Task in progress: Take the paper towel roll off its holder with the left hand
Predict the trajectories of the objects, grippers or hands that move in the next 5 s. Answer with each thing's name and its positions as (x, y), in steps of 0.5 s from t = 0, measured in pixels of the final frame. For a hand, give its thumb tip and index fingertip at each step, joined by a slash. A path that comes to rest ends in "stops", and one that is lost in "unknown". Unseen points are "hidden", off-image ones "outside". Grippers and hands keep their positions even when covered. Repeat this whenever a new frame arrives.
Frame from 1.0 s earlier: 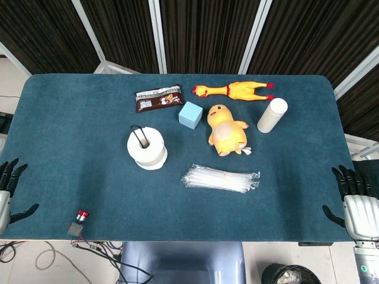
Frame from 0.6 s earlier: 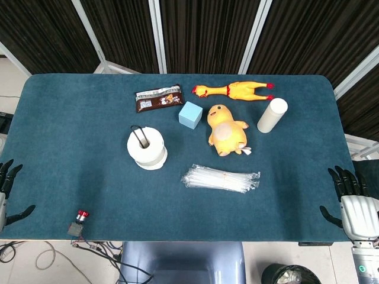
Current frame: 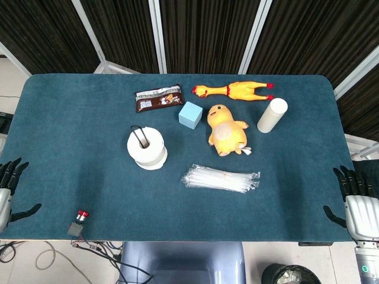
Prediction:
white paper towel roll: (147, 149) (147, 149) (147, 149) (147, 149) (148, 149) (151, 145) (152, 142) (153, 141) (155, 134) (160, 122) (168, 107)
black wire towel holder: (148, 150) (148, 150) (148, 150) (148, 150) (148, 150) (152, 148) (154, 146) (155, 144) (158, 142) (161, 142) (161, 143)
left robot hand: (41, 205)/(28, 163) (62, 192)/(46, 149) (92, 183)/(79, 141) (108, 167)/(97, 134) (128, 162)/(118, 129) (143, 159)/(136, 124) (151, 157)/(143, 122) (154, 155)/(144, 120) (156, 149)/(144, 115) (160, 140)/(146, 102) (168, 131)/(151, 83)

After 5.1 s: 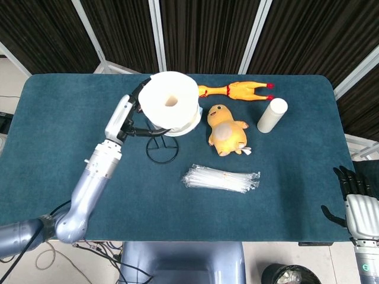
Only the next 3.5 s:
white paper towel roll: (170, 104) (120, 111) (95, 142) (88, 164) stops
left robot hand: (170, 130)/(152, 79) (123, 137)/(99, 87) (97, 166)/(77, 121) (89, 183)/(75, 146) (88, 183)/(73, 145) (83, 191)/(70, 148) (41, 204)/(23, 160) (18, 215)/(4, 173)

